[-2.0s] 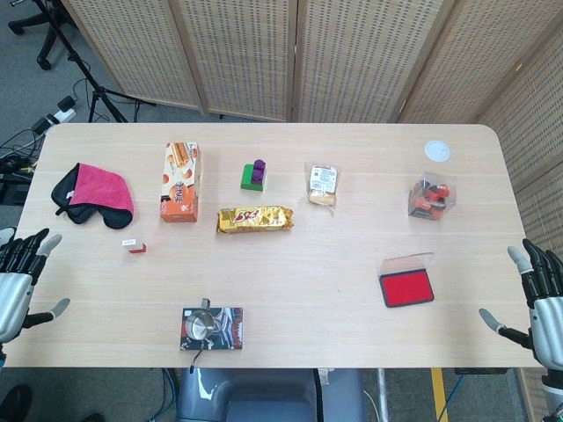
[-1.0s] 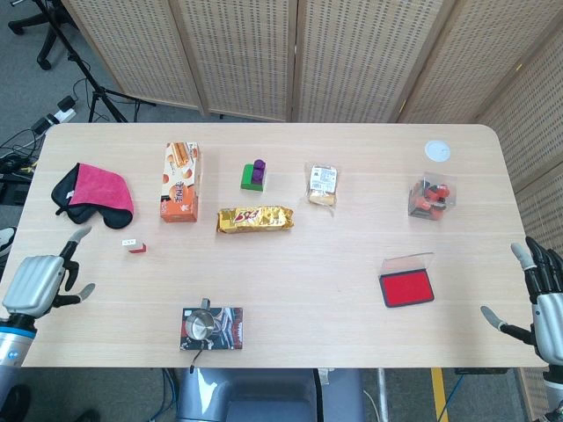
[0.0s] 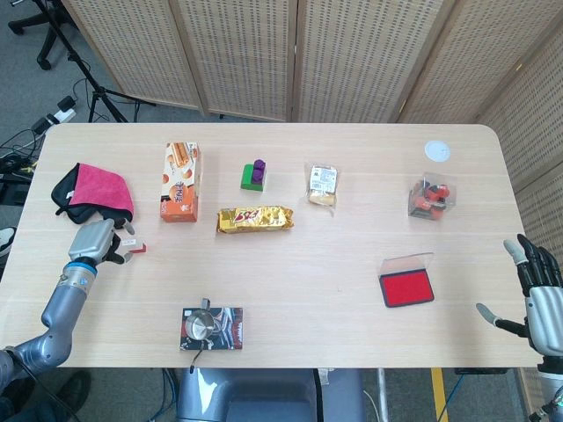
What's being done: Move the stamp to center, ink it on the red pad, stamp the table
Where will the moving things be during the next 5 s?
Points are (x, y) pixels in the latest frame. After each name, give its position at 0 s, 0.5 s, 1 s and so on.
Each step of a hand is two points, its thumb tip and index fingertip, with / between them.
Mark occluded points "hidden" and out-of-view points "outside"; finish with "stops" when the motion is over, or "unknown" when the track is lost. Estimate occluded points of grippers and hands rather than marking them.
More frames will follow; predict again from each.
small white and red stamp: (134, 246) (134, 246) (134, 246) (142, 245) (178, 248) (232, 259) (268, 266) (265, 265) (266, 267) stops
left robot hand: (131, 253)/(134, 233) (128, 250)/(129, 236) (129, 248)/(131, 239) (138, 247)/(138, 240) (173, 250)/(174, 243) (229, 260)/(230, 253) (266, 266)/(267, 259) (262, 266)/(264, 258) (263, 267)/(265, 260) (264, 270)/(266, 259) (257, 269)/(260, 237)
right robot hand: (477, 304)/(504, 240) (477, 304)/(504, 241) (478, 304)/(505, 241) (479, 304)/(507, 240) (479, 304)/(508, 240) (482, 302)/(512, 238) (486, 299)/(517, 235) stops

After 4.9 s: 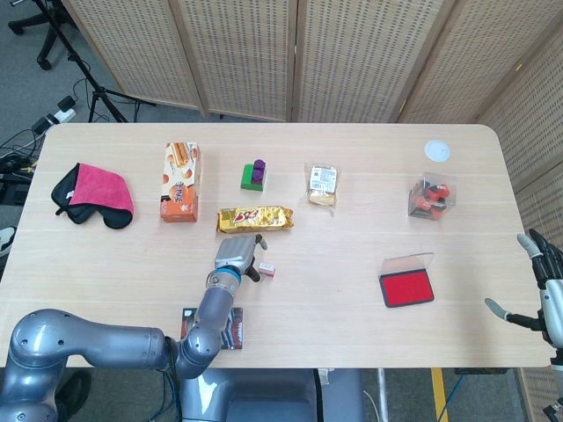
left robot hand: (263, 276)/(266, 249) (233, 241)/(237, 191) (150, 218)/(139, 151) (70, 243)/(48, 174) (68, 258)/(50, 187) stops
right robot hand: (486, 299)/(517, 235) (483, 300)/(513, 235) (473, 295)/(498, 234) (423, 275)/(428, 209) (345, 258)/(340, 193) (292, 271)/(287, 221) (292, 279)/(287, 251) (283, 283)/(281, 257) (276, 277)/(277, 259) (270, 273)/(272, 261) (267, 270)/(268, 261)

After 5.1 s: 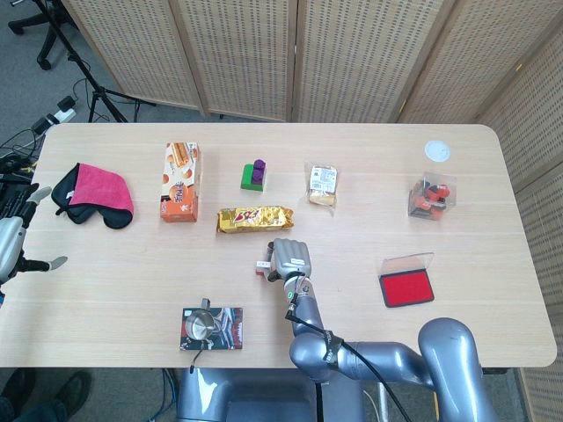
small white and red stamp: (263, 268) (267, 255) (351, 258) (381, 277) (399, 280) (404, 281) (406, 282) (405, 282) (401, 280) (381, 283) (353, 288)
left robot hand: (67, 257)/(51, 188) (69, 259)/(55, 190) (76, 262)/(64, 194) (78, 263)/(68, 196) (80, 265)/(71, 198) stops
right robot hand: (267, 270)/(267, 261) (270, 257)/(272, 248) (357, 262)/(356, 253) (386, 280)/(387, 272) (402, 283)/(403, 275) (408, 284)/(409, 277) (409, 286)/(410, 278) (409, 286)/(410, 278) (405, 284)/(406, 275) (387, 286)/(387, 277) (358, 291)/(358, 283)

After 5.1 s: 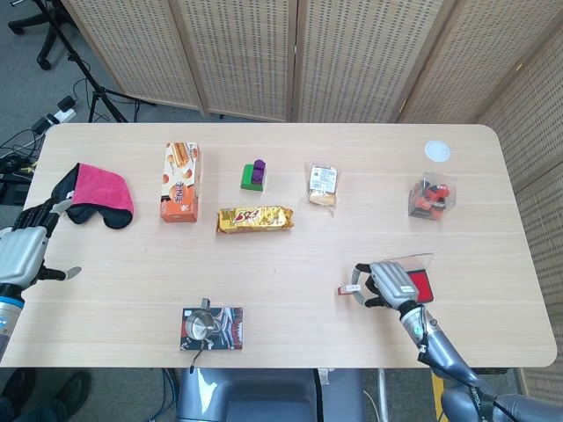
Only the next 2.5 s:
right robot hand: (355, 292)/(354, 284) (350, 295)/(349, 287) (349, 297)/(347, 289) (349, 302)/(346, 287) (361, 299)/(356, 273) (385, 289)/(378, 250)

